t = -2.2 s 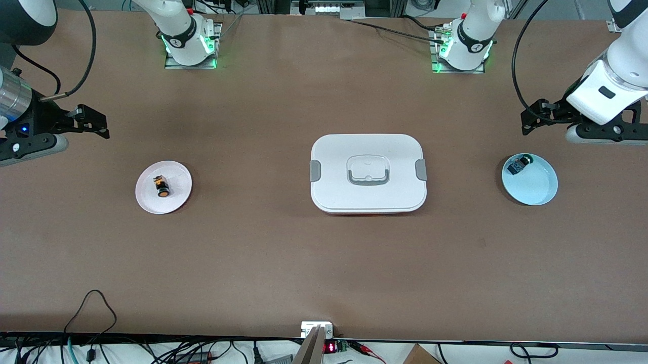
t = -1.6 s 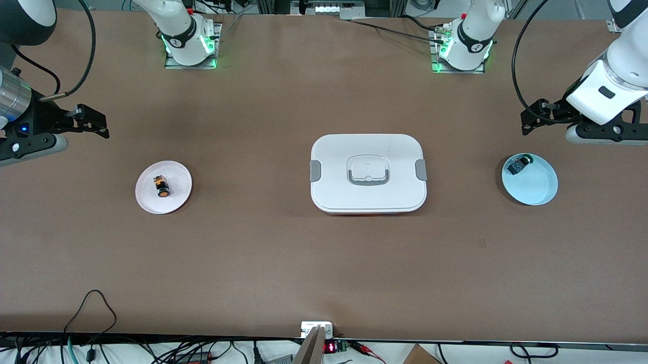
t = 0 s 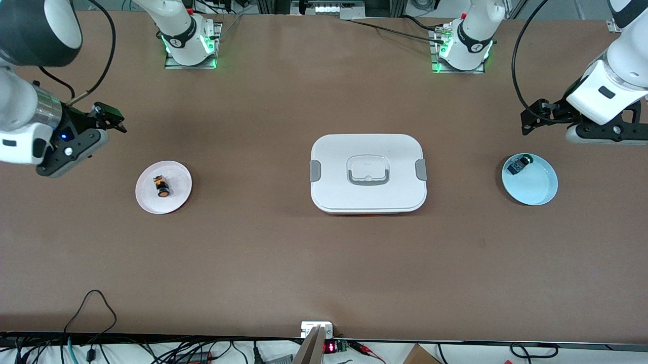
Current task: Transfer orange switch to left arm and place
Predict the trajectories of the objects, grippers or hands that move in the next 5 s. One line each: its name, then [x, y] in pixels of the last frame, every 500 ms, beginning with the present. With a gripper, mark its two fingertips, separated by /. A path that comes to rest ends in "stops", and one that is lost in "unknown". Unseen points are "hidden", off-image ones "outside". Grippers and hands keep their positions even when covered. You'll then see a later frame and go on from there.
robot's right gripper: [91, 154]/[123, 131] [116, 177]/[132, 147] [142, 186]/[145, 158] [156, 190]/[152, 165] [159, 192]/[152, 170] [162, 194]/[155, 171] [163, 195]/[156, 173] [165, 196]/[159, 175] [166, 197]/[159, 176] [165, 196]/[160, 179] [170, 198]/[164, 182]

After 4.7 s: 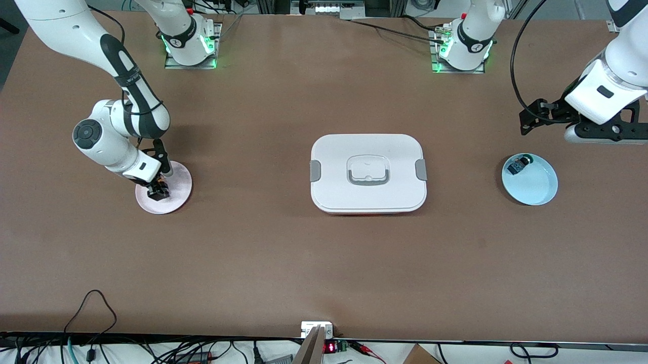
orange and black switch: [162, 186] [169, 187] [218, 170] [283, 151] [338, 131] [367, 119] stops
robot's left gripper: [523, 132]/[564, 133] [523, 132]/[564, 133] [523, 132]/[564, 133] [522, 131]/[563, 133] [484, 123]/[520, 129] [448, 116]/[463, 120] [411, 126]/[412, 122] [384, 121]/[382, 119] [372, 120]/[370, 121] stops
robot's right gripper: [165, 196]/[160, 180] [173, 196]/[168, 179] [219, 184]/[218, 164] [286, 168]/[289, 144] [348, 142]/[354, 114] [373, 133]/[378, 104] [374, 136]/[379, 107] [375, 137]/[379, 108] [375, 137]/[379, 108] [375, 138]/[380, 108] [372, 142]/[378, 106]

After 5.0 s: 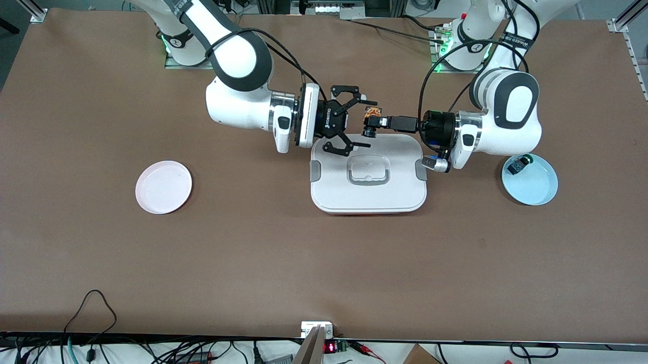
orange and black switch: [372, 121] [376, 122] [410, 133] [449, 148] hidden [533, 193] stops
robot's left gripper: [369, 121]/[368, 121] [372, 120]/[372, 122] [406, 130]/[413, 136] [449, 143]/[457, 152] [500, 159]/[507, 170] [535, 188]/[538, 199] [539, 192]/[541, 202] [533, 190]/[534, 200] [533, 189]/[535, 201] [537, 178]/[541, 205] [544, 161]/[551, 191]
robot's right gripper: [370, 143]/[376, 106] [332, 169]/[339, 129] [247, 184]/[252, 144] [180, 168]/[188, 133] [138, 159]/[157, 133] [92, 135]/[127, 119] [82, 127]/[121, 117] [82, 139]/[121, 130] stops

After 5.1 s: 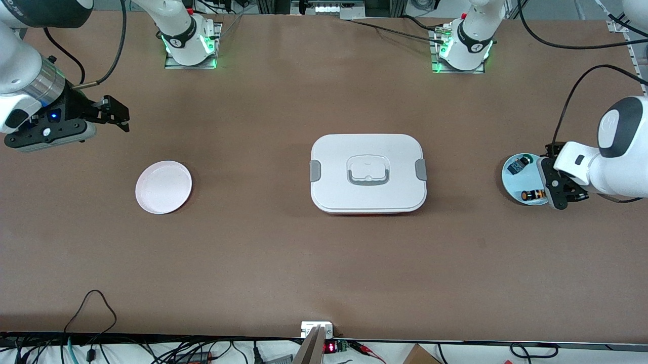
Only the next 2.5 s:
robot's left gripper: [544, 157]/[553, 187] [529, 146]/[555, 171] [516, 141]/[551, 161] [517, 150]/[557, 156] [518, 138]/[557, 140] [518, 137]/[557, 139]

